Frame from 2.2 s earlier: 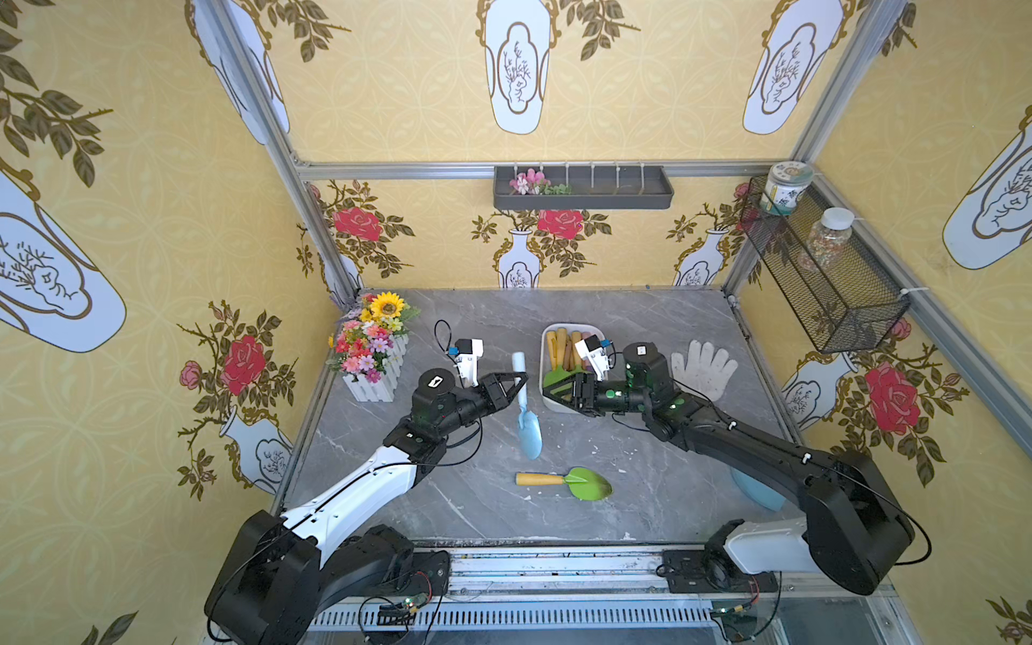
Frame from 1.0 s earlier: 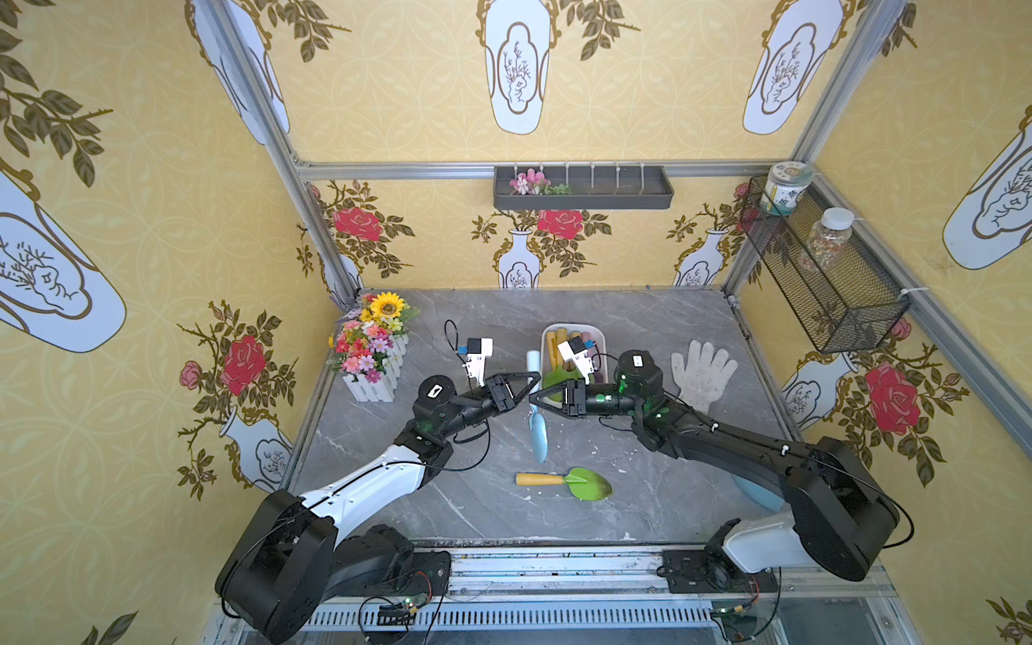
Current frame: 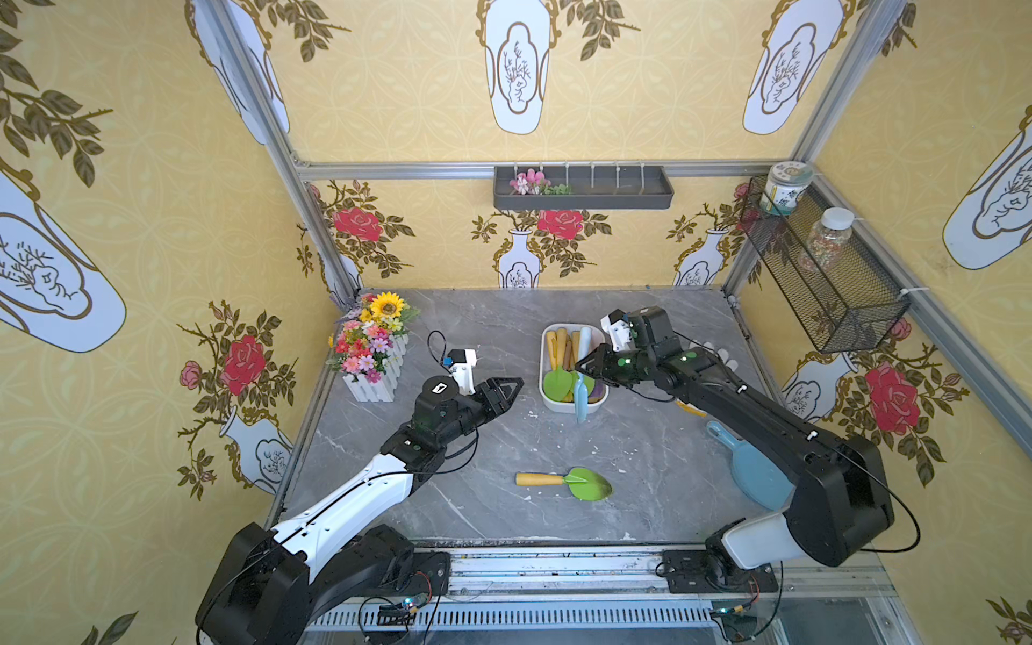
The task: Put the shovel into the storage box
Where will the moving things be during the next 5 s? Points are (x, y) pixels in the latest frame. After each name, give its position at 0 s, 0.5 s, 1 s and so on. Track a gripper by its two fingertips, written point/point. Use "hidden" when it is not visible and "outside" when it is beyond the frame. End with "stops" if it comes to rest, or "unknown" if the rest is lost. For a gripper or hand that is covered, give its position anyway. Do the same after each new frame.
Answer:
robot's left gripper: (511, 389)/(523, 382) (514, 408)/(528, 401) (520, 417)/(535, 411) (523, 421)/(539, 415) (525, 420)/(540, 414) (529, 419)/(545, 414) (524, 426)/(541, 421) (528, 438)/(546, 435) (534, 466)/(552, 459) (537, 484)/(553, 470) (548, 489)/(559, 468)
robot's right gripper: (576, 367)/(582, 369) (585, 352)/(593, 354) (584, 353)/(591, 354) (581, 356)/(588, 356) (579, 352)/(593, 353) (578, 364)/(596, 365) (574, 391)/(595, 389) (575, 410)/(595, 407) (586, 414)/(607, 413) (599, 412)/(620, 414) (605, 414)/(626, 417)

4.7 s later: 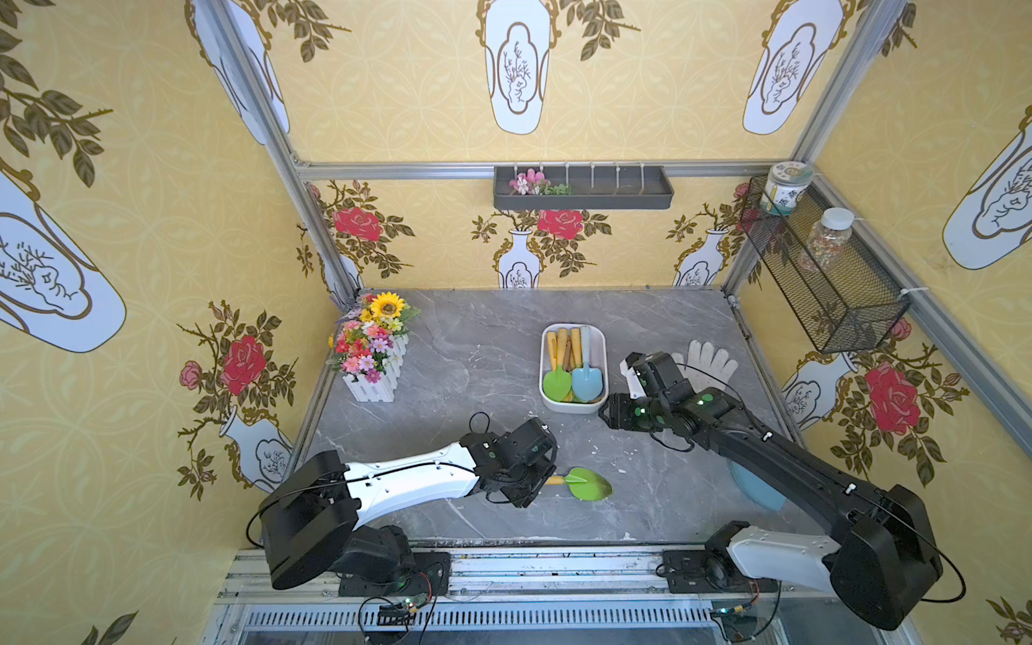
green shovel with wooden handle: (568, 482) (568, 482) (568, 482) (562, 471) (560, 437) (578, 416) (588, 420) (589, 421) (589, 396) (590, 376) (584, 370)
robot's left gripper: (537, 491)/(551, 472) (551, 485)/(561, 464) (553, 492)/(562, 477) (552, 472)/(557, 465) (551, 431)/(556, 426) (573, 408)/(578, 406) (587, 415)/(590, 415) (588, 415)/(591, 414) (567, 413)/(575, 410) (523, 417)/(537, 410) (508, 422)/(523, 414)
robot's right gripper: (600, 413)/(620, 415) (606, 415)/(626, 418) (608, 415)/(628, 420) (608, 417)/(628, 422) (604, 409)/(622, 415) (589, 381)/(599, 388) (578, 374)/(581, 379) (569, 381)/(570, 382) (572, 361)/(575, 363) (581, 338)/(589, 341) (575, 335)/(585, 337)

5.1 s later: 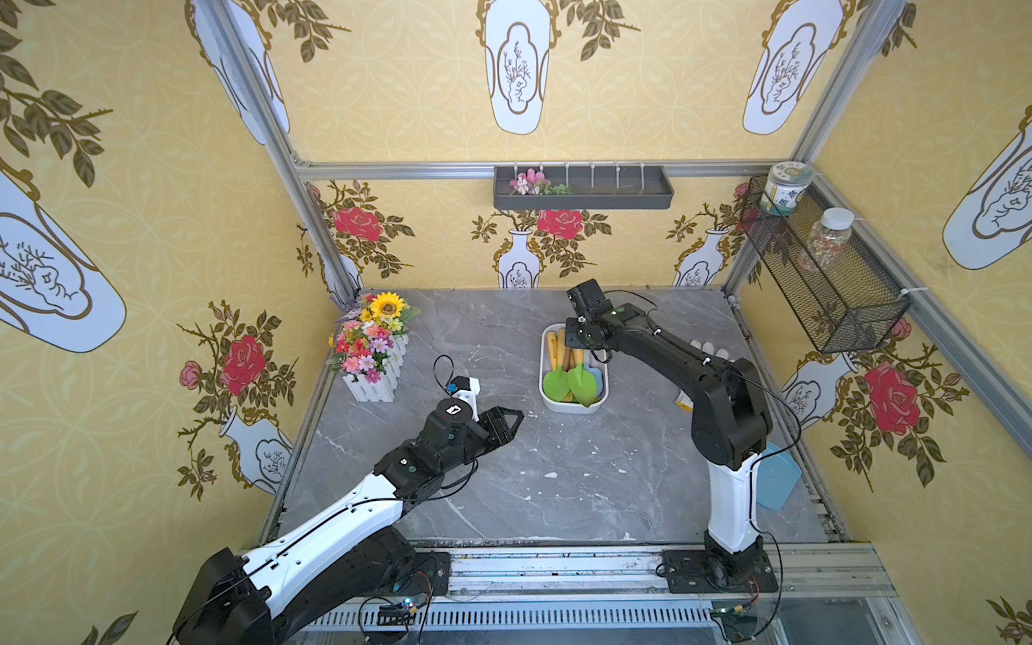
robot's left gripper: (507, 423)/(523, 415) (505, 426)/(521, 417) (505, 428)/(521, 420) (505, 430)/(520, 421) (505, 430)/(520, 421) (506, 428)/(521, 419) (502, 412)/(529, 397) (483, 382)/(522, 371) (424, 369)/(464, 357) (377, 394)/(417, 379) (376, 402)/(417, 390)
robot's right gripper: (574, 336)/(583, 336) (575, 334)/(584, 335) (569, 340)/(578, 340) (568, 338)/(578, 338) (565, 339)/(581, 340) (571, 346)/(588, 347) (577, 365)/(604, 368) (614, 368)/(652, 376) (669, 368)/(712, 379) (680, 381)/(723, 392) (678, 398)/(720, 406)

